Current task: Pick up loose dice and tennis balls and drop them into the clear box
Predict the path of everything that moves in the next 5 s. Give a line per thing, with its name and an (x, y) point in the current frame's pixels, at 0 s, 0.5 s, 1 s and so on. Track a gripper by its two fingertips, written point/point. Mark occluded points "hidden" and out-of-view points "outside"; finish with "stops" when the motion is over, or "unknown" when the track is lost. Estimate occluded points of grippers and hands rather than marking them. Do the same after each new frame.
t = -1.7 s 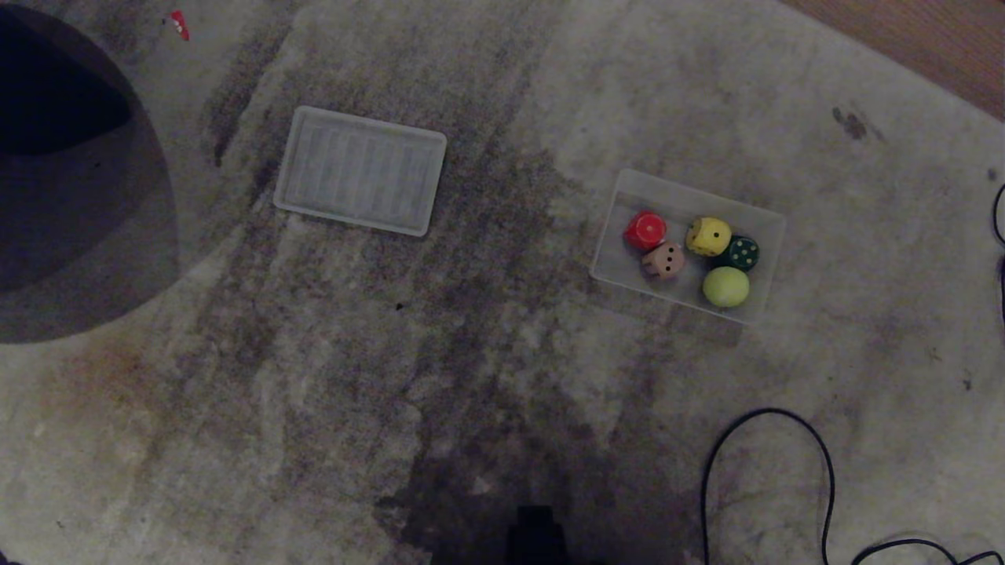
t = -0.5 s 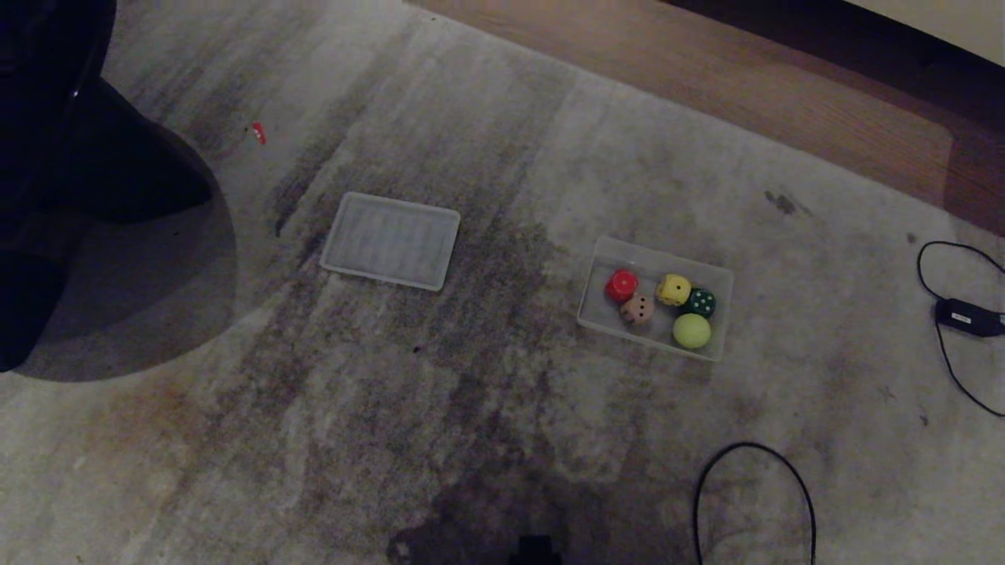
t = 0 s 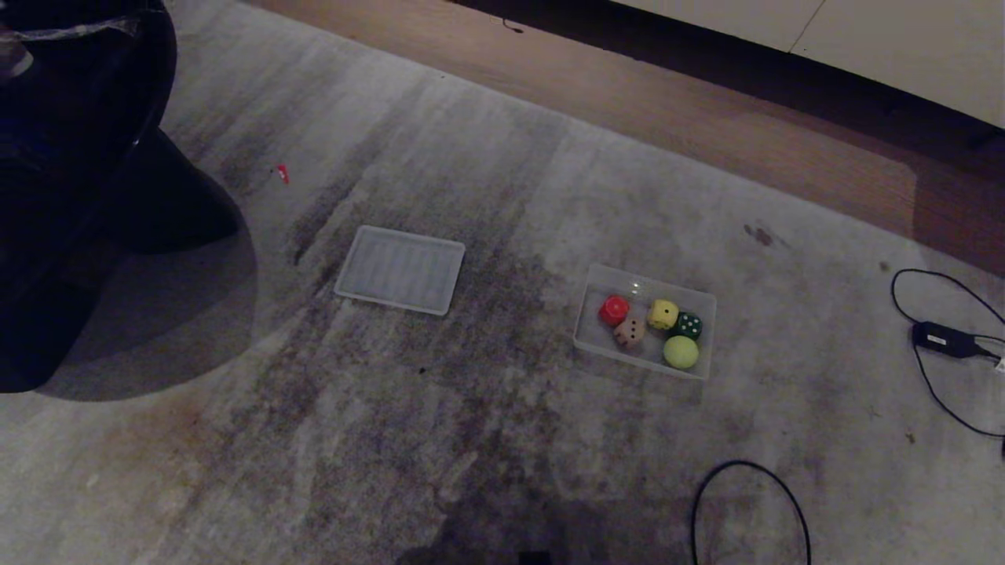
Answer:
yellow-green tennis ball: hidden hidden hidden (69, 279) (103, 299) (127, 315) (150, 320) (235, 291) (320, 263) (428, 242) (543, 233)

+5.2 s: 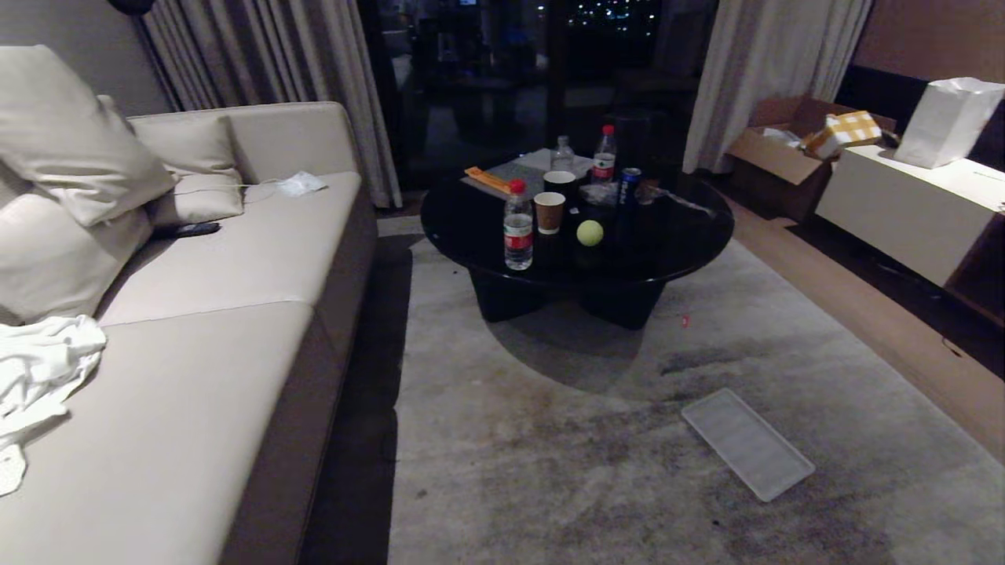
yellow-green tennis ball: (589, 232) (622, 247) (655, 261) (686, 279) (706, 309) (731, 345) (762, 391) (790, 435) (790, 443) (753, 429) (740, 424)

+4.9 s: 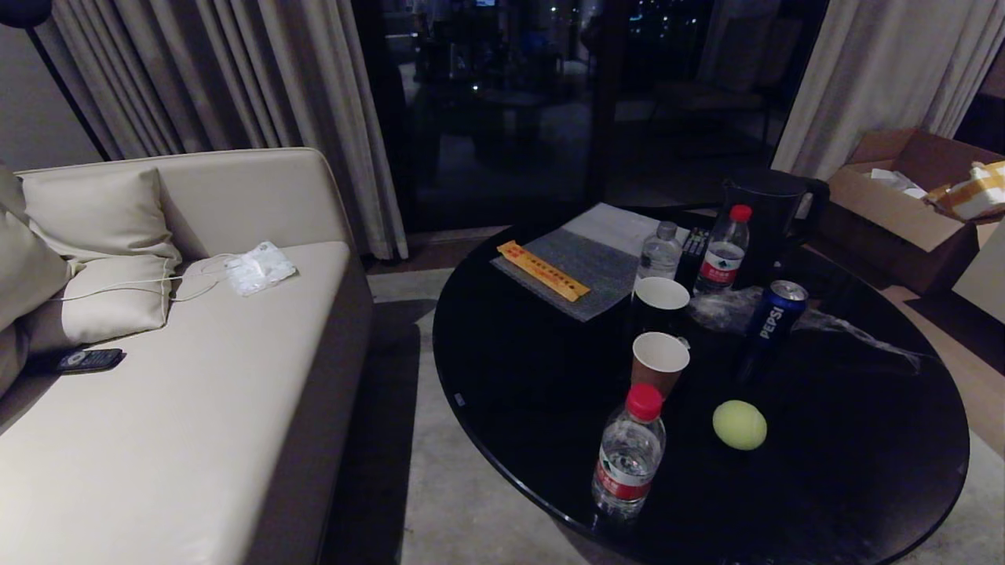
yellow-green tennis ball: (740, 424) (740, 424) (740, 424) (740, 424) (740, 424) (740, 424) (740, 424) (740, 424) (747, 424) (774, 440) (847, 471)
robot's right gripper: outside outside (962, 452)/(964, 451) (819, 400)/(821, 400) (758, 420)/(796, 416) (729, 409)/(784, 404) (714, 418)/(775, 413) (704, 428)/(766, 421) (713, 419)/(749, 415) (736, 428)/(773, 424) (794, 454)/(838, 449)

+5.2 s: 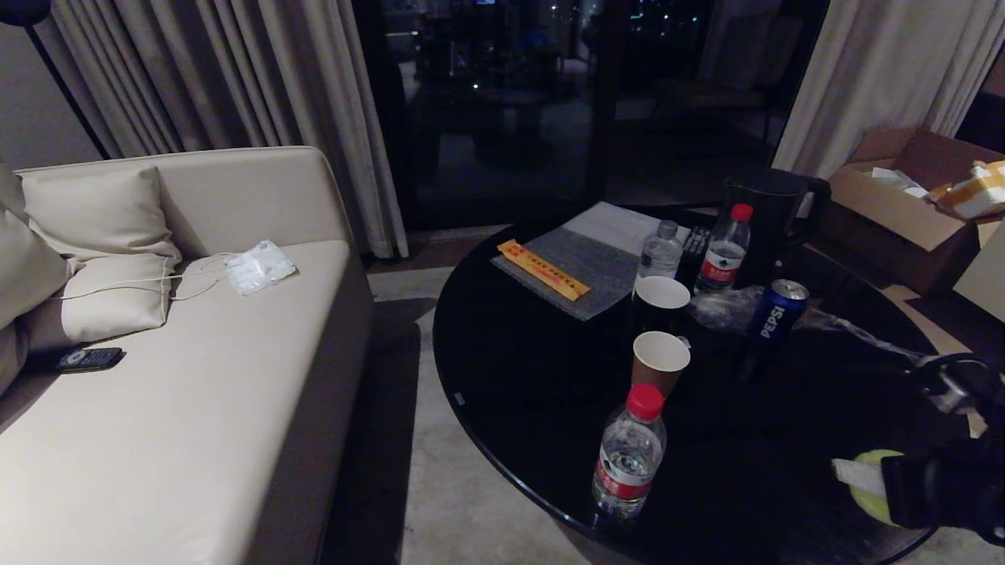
yellow-green tennis ball: (886, 487) (999, 563) hidden hidden hidden hidden hidden hidden hidden hidden hidden
robot's right gripper: (840, 470)/(888, 464) outside outside outside stops

